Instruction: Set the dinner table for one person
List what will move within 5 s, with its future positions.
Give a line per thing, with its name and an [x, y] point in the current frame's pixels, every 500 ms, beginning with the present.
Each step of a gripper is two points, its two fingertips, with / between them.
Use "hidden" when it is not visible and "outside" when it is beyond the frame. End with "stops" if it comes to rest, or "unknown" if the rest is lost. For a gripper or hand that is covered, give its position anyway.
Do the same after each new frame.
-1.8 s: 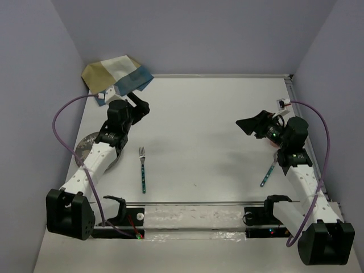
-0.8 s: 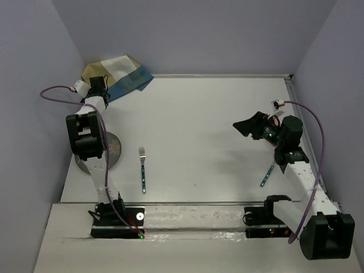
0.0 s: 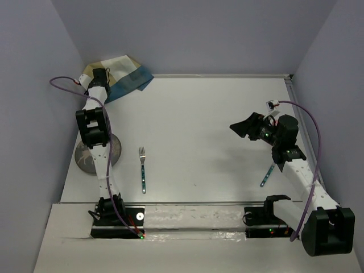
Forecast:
blue and tan checked placemat: [117, 78] [121, 79] [151, 88] [173, 105] [177, 118] [177, 118] [179, 119] [189, 100] [201, 88] [199, 104] [202, 111]
robot's left gripper: [100, 102]/[103, 97] [106, 99]/[106, 99] [159, 67]/[159, 67] [155, 94]/[155, 94] [158, 98]/[158, 98] [160, 95]/[160, 95] [161, 95]/[161, 95] [159, 76]/[159, 76] [153, 51]/[153, 51] [157, 129]/[157, 129] [154, 103]/[154, 103]
robot's right gripper: [230, 126]/[238, 127] [228, 126]/[236, 128] [226, 126]/[236, 127] [225, 112]/[235, 116] [213, 117]/[221, 121] [214, 113]/[222, 116] [218, 115]/[218, 115] [238, 89]/[238, 89] [269, 55]/[269, 55] [251, 128]/[251, 128] [259, 108]/[259, 108]

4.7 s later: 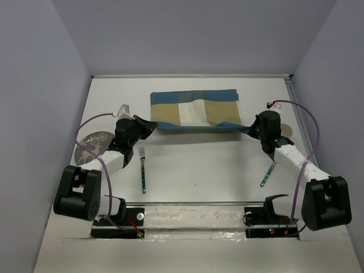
blue and tan checked placemat: [196, 111] [204, 110] [204, 100] [200, 83] [198, 101] [200, 115] [200, 124] [201, 127] stops
robot's left gripper: [156, 122]/[156, 122] [150, 90]/[150, 90] [148, 76]/[148, 76] [147, 53]/[147, 53] [158, 121]/[158, 121] [158, 133]/[158, 133] [152, 144]/[158, 139] [147, 128]/[154, 124] [141, 117]/[150, 116] [138, 119]/[150, 119] [131, 126]/[142, 122]
robot's right gripper: [252, 127]/[252, 127] [266, 98]/[266, 98] [266, 71]/[266, 71] [271, 45]/[271, 45] [249, 125]/[249, 125] [252, 134]/[252, 134] [249, 143]/[251, 144] [247, 138]/[251, 140] [241, 147]/[241, 147] [244, 146]/[244, 146] [241, 148]/[241, 148]

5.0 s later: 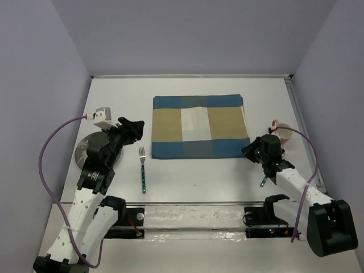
grey reindeer plate: [98, 153] [98, 153] [98, 153] [97, 153] [97, 153] [97, 152] [121, 126] [167, 102] [199, 116] [193, 122] [192, 125]
robot's left gripper: [131, 124]/[142, 121] [125, 139]/[135, 133] [108, 117]/[122, 114] [119, 125]/[134, 125] [119, 127]/[135, 128] [119, 127]/[135, 128] [115, 127]/[132, 127] [116, 127]/[134, 127] [118, 127]/[136, 127] stops
robot's right gripper: [242, 149]/[242, 149] [200, 134]/[203, 134] [129, 140]/[132, 139] [118, 147]/[124, 147] [116, 148]/[118, 148] [118, 146]/[118, 146] [128, 121]/[128, 121] [199, 99]/[199, 99] [215, 118]/[215, 118] [210, 122]/[210, 122] [208, 126]/[208, 126]

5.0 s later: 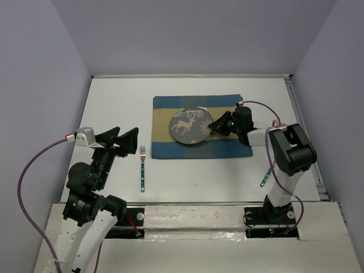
pink mug: [280, 134] [280, 134] [280, 134] [280, 134] [280, 135] [270, 123] [243, 99] [236, 97] stops
robot's left gripper: [120, 126]/[137, 127] [120, 126]/[137, 127] [120, 128]/[137, 130] [126, 132]/[142, 137] [125, 132]/[141, 138] [126, 132]/[142, 137] [125, 131]/[142, 136] [125, 130]/[142, 134] stops
robot's right gripper: [208, 125]/[209, 126] [210, 122]/[217, 127] [244, 112]/[252, 115] [275, 123]/[283, 128] [275, 129]/[277, 130] [276, 121]/[276, 121] [236, 93]/[236, 93] [232, 92]/[232, 92] [229, 93]/[229, 93] [225, 90]/[233, 89] [223, 101]/[232, 101]

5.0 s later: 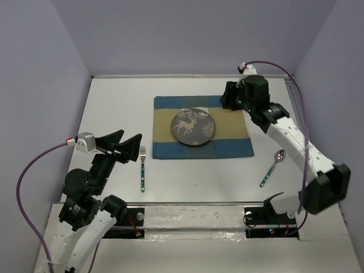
teal-handled fork: [143, 168] [143, 168] [143, 168] [143, 168] [138, 168] [138, 168] [136, 168] [142, 155] [162, 127] stops
robot's left gripper: [123, 129]/[140, 133] [120, 131]/[136, 135] [117, 131]/[133, 134] [112, 132]/[129, 133] stops
robot's right gripper: [222, 98]/[231, 98] [223, 144]/[231, 144] [154, 162]/[161, 159] [139, 172]/[144, 169] [142, 168]/[142, 168] [139, 169]/[143, 167] [138, 172]/[138, 171] [145, 159]/[145, 159] [164, 126]/[165, 126] [166, 130]/[166, 130] [165, 126]/[165, 126]

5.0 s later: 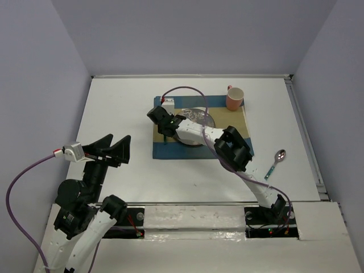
teal-handled spoon: [273, 167] [273, 167] [273, 167] [273, 167] [273, 167] [271, 165] [268, 144] [229, 131] [223, 126] [222, 123] [223, 122]
robot's left gripper: [112, 133]/[129, 134] [113, 133]/[129, 134] [112, 135]/[128, 138] [113, 137]/[127, 142] [113, 138]/[128, 143] [113, 138]/[128, 143] [114, 138]/[128, 143] [117, 133]/[133, 135] [119, 130]/[137, 131] stops
robot's right gripper: [165, 127]/[165, 127] [163, 129]/[167, 128] [196, 121]/[200, 122] [267, 156]/[273, 163] [269, 163]/[274, 170] [269, 164]/[270, 164] [267, 132]/[267, 133] [225, 129]/[226, 129] [222, 122]/[223, 122] stops

